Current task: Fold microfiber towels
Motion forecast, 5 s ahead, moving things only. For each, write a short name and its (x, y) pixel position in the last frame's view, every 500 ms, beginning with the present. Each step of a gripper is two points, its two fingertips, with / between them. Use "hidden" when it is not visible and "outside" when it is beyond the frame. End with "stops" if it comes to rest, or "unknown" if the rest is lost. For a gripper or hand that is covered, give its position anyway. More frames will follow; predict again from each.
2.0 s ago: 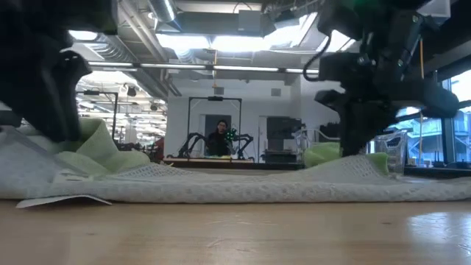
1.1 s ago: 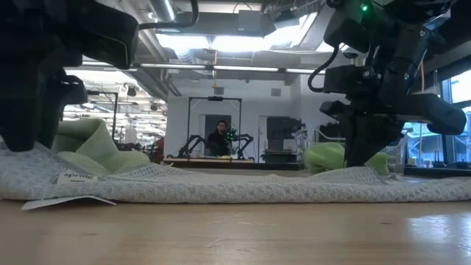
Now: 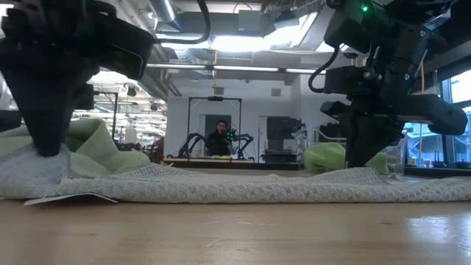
white waffle-weave towel: (234, 183) (243, 177) (261, 177) (278, 177) (296, 177) stops
robot's left gripper: (46, 156)/(46, 156) (37, 148)/(37, 148) (152, 121)/(152, 121) (167, 133)/(167, 133) (161, 160)/(161, 160) (166, 156)/(166, 156) (168, 153)/(168, 153) (157, 164)/(157, 167) (158, 149)/(158, 153) (238, 95)/(239, 97) (285, 104)/(287, 107)
robot's right gripper: (351, 171)/(350, 171) (373, 166)/(372, 166) (395, 155)/(394, 154) (387, 152)/(385, 152) (383, 153)/(382, 152) (382, 153)/(381, 152) (378, 151)/(377, 150) (378, 151)/(376, 149) (381, 154)/(373, 146) (411, 167)/(399, 158) (454, 130)/(422, 126)

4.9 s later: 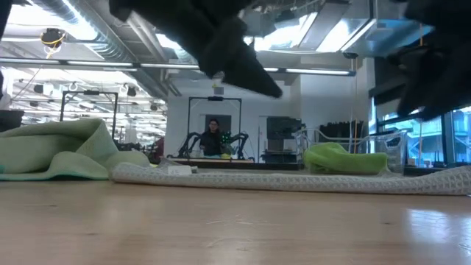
white waffle-weave towel: (296, 180) (296, 180) (296, 181) (293, 181) (290, 180) (294, 183) (305, 192) (309, 198) (311, 201) (313, 205) (313, 205)
robot's left gripper: (278, 96)/(280, 98) (330, 101)/(333, 104) (358, 98)/(364, 100) (361, 97)/(367, 98) (373, 88)/(383, 88) (392, 74)/(405, 68) (407, 50)/(436, 29) (398, 27)/outside (410, 19)/outside outside outside
robot's right gripper: (425, 120)/(401, 117) outside/(442, 164) outside/(451, 185) (460, 194)/(446, 185) (448, 185)/(447, 184) outside outside outside outside outside outside

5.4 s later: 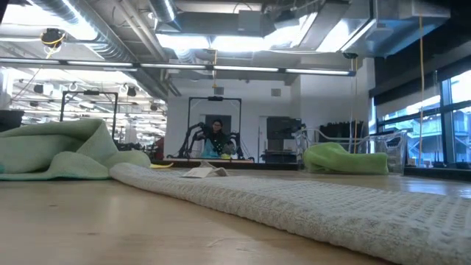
white waffle-weave towel: (313, 205) (313, 205) (313, 205) (313, 204) (312, 203) (312, 202) (312, 201) (311, 201) (311, 203) (312, 193) (313, 192)

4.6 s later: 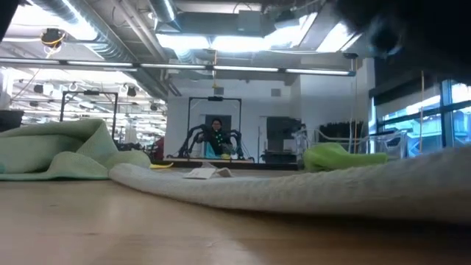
white waffle-weave towel: (313, 190) (313, 192) (313, 194) (313, 197) (310, 194) (296, 191) (263, 184) (241, 174) (233, 163) (227, 163) (222, 170)
robot's left gripper: outside outside outside outside (459, 143)/(459, 143) (337, 142)/(337, 142) (256, 135)/(256, 135) (227, 121)/(227, 121) (223, 110)/(223, 110) (223, 58)/(223, 58) (173, 126)/(173, 126)

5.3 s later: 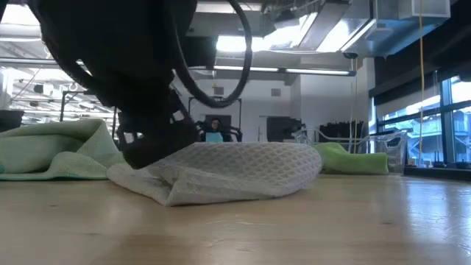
white waffle-weave towel: (219, 174) (220, 173) (221, 173) (222, 173) (222, 172) (222, 172) (222, 172) (218, 172) (212, 172) (210, 175) (209, 178)
robot's left gripper: (168, 137)/(168, 137) (181, 137)/(181, 137) (188, 123)/(188, 123) (195, 122)/(195, 122) (197, 123)/(197, 123) (195, 124)/(195, 124) (194, 124)/(194, 124) (191, 124)/(191, 124) (183, 132)/(183, 132) (165, 145)/(165, 145) (157, 144)/(163, 148)
robot's right gripper: (463, 80)/(437, 65) (346, 136)/(325, 123) (253, 107)/(243, 106) (234, 142)/(223, 142) (244, 141)/(225, 145) (248, 157)/(231, 159) (247, 157)/(239, 159) (232, 148)/(231, 148) (223, 135)/(221, 135) (219, 146)/(217, 146) (212, 147)/(203, 144)

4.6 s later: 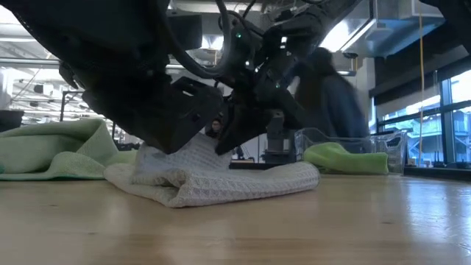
white waffle-weave towel: (210, 176) (209, 179) (208, 181) (208, 182) (208, 182) (208, 182) (208, 182) (206, 182) (202, 180) (199, 180) (196, 180)
robot's left gripper: (164, 145)/(164, 145) (153, 143)/(158, 147) (111, 129)/(116, 134) (165, 89)/(168, 95) (128, 84)/(130, 89) (116, 80)/(117, 84) stops
robot's right gripper: (219, 151)/(217, 151) (212, 146)/(201, 142) (214, 147)/(203, 143) (267, 129)/(244, 136) (283, 158)/(250, 145) (286, 185)/(257, 160) (298, 201)/(267, 170) (272, 211)/(250, 181) (283, 210)/(267, 186) (272, 208)/(257, 186) (258, 203)/(253, 196)

